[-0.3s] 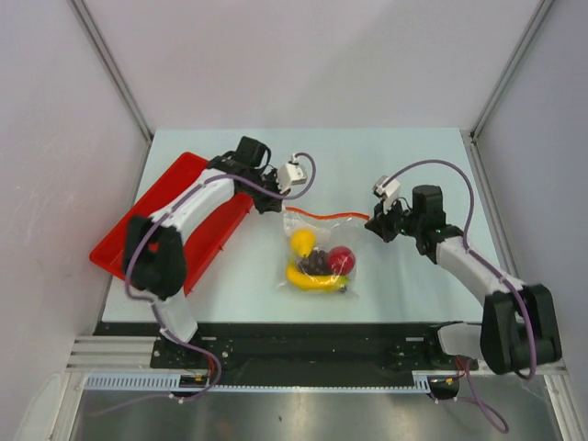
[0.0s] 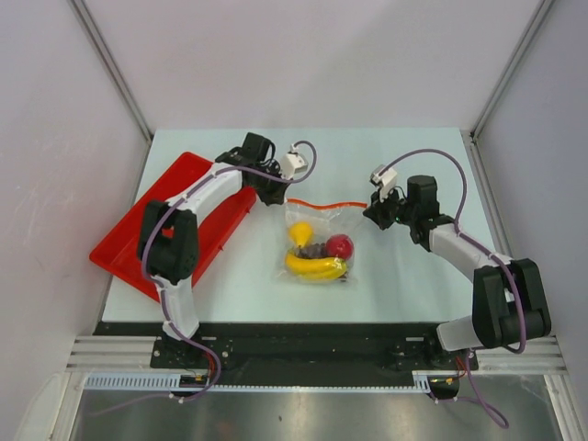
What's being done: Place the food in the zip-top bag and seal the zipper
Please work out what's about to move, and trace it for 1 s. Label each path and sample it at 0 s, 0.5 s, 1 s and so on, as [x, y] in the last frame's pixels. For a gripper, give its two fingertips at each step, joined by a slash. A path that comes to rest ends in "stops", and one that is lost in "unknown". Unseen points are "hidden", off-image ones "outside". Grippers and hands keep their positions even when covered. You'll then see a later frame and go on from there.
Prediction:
yellow bananas: [316, 266] [325, 260] [324, 257]
red apple: [340, 247] [346, 238] [345, 234]
robot's left gripper: [283, 202]/[283, 202] [276, 187]/[291, 205] [241, 142]/[264, 154]
robot's right gripper: [364, 212]/[364, 212] [357, 206]/[375, 191] [385, 172]/[411, 160]

